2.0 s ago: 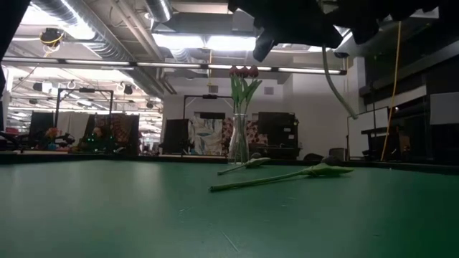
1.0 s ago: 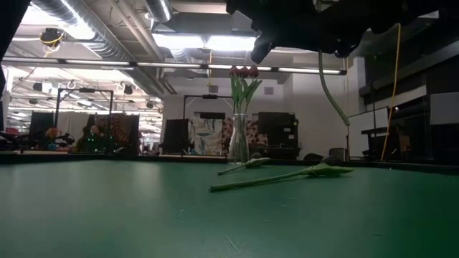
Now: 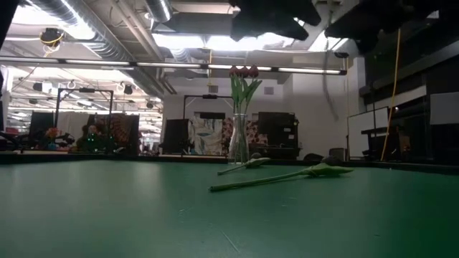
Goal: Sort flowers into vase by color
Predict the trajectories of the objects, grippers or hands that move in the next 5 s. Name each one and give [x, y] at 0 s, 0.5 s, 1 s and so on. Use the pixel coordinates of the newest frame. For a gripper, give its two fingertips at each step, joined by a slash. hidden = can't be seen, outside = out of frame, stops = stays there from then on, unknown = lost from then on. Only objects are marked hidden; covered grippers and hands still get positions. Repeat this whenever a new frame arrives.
tulip with curved green stem: [327, 44] [402, 39] hidden hidden hidden hidden hidden hidden hidden hidden hidden
robot's left gripper: [304, 40]/[314, 28] outside outside outside outside outside outside outside outside [263, 29]/[273, 20] [268, 44]/[278, 36]
robot's right gripper: [322, 33]/[322, 33] outside outside outside outside outside outside outside outside outside outside

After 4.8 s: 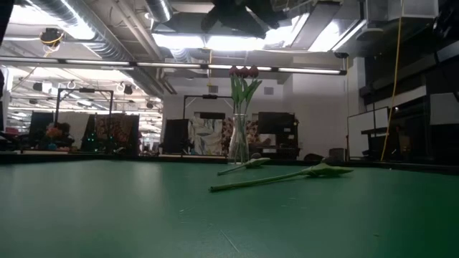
dark tulip with green stem: [249, 163] [249, 163] [249, 163] [249, 163] [249, 163] [250, 164] [255, 165] [257, 164] [261, 161] [267, 157] [295, 104]
robot's left gripper: [265, 35]/[275, 27] [268, 58]/[279, 52] [261, 113]/[272, 112] [244, 149]/[255, 149] [237, 163]/[249, 163] [241, 173]/[248, 173] [245, 175]/[246, 175] [250, 167]/[250, 167] [251, 163]/[251, 163] [258, 160]/[258, 160] [283, 116]/[283, 116]

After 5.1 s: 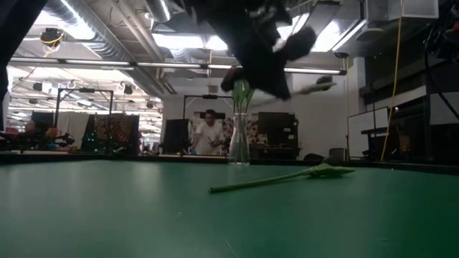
dark tulip with green stem: [302, 91] [313, 29] hidden hidden hidden hidden hidden hidden hidden hidden hidden
robot's left gripper: [288, 100]/[288, 100] [299, 40]/[299, 40] outside outside outside outside outside outside outside outside outside
robot's right gripper: outside outside/[434, 18] outside/[404, 4] outside outside outside outside outside outside outside outside

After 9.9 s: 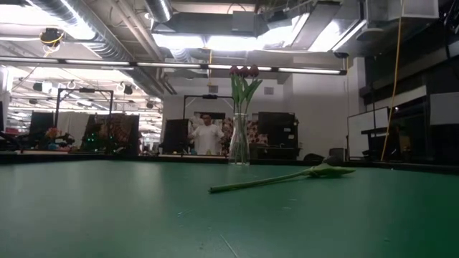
dark tulip with green stem: [299, 173] [299, 173] [299, 173] [299, 173] [299, 173] [299, 173] [299, 173] [299, 173] [313, 162] [339, 128] [326, 96]
robot's left gripper: outside outside outside [272, 55]/[282, 48] [293, 120]/[306, 119] [294, 148]/[308, 148] [295, 157]/[309, 158] [295, 176]/[308, 178] [297, 178]/[298, 178] [338, 122]/[339, 122] [319, 96]/[319, 96]
robot's right gripper: outside outside outside outside outside outside outside outside outside outside/[452, 35] outside

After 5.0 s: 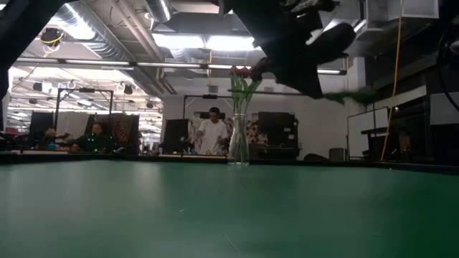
dark tulip with green stem: [326, 96] [328, 9] hidden hidden hidden hidden hidden hidden hidden hidden hidden
robot's left gripper: [319, 96]/[319, 96] [315, 17]/[315, 16] outside outside outside outside outside outside outside outside outside
robot's right gripper: outside outside outside outside outside outside outside outside outside outside [457, 19]/[457, 19]

